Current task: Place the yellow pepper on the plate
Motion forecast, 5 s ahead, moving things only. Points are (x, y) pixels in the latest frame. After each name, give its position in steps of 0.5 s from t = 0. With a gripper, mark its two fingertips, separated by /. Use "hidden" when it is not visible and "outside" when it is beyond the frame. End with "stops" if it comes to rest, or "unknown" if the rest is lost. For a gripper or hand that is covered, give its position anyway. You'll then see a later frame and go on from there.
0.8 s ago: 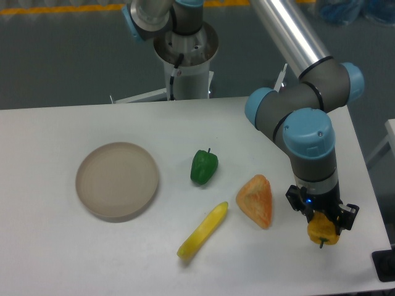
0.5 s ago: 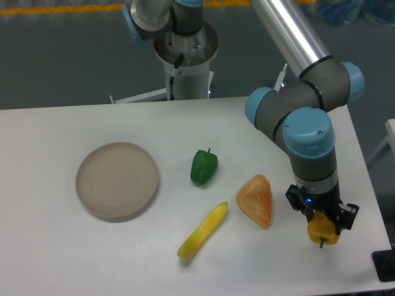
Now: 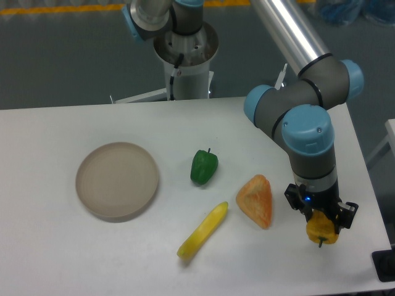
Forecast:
yellow pepper: (322, 227) (309, 213) (243, 179) (160, 169) (118, 166) (115, 170) (117, 173) stops
gripper: (333, 227)/(317, 221) (323, 217)/(307, 213) (247, 181)/(232, 179) (152, 168)/(138, 166) (121, 165)/(108, 162) (124, 173)/(111, 171) (125, 175)/(113, 171) (125, 177)/(113, 172) (128, 179)/(109, 172) (134, 179)/(104, 168) (219, 175)/(186, 166)

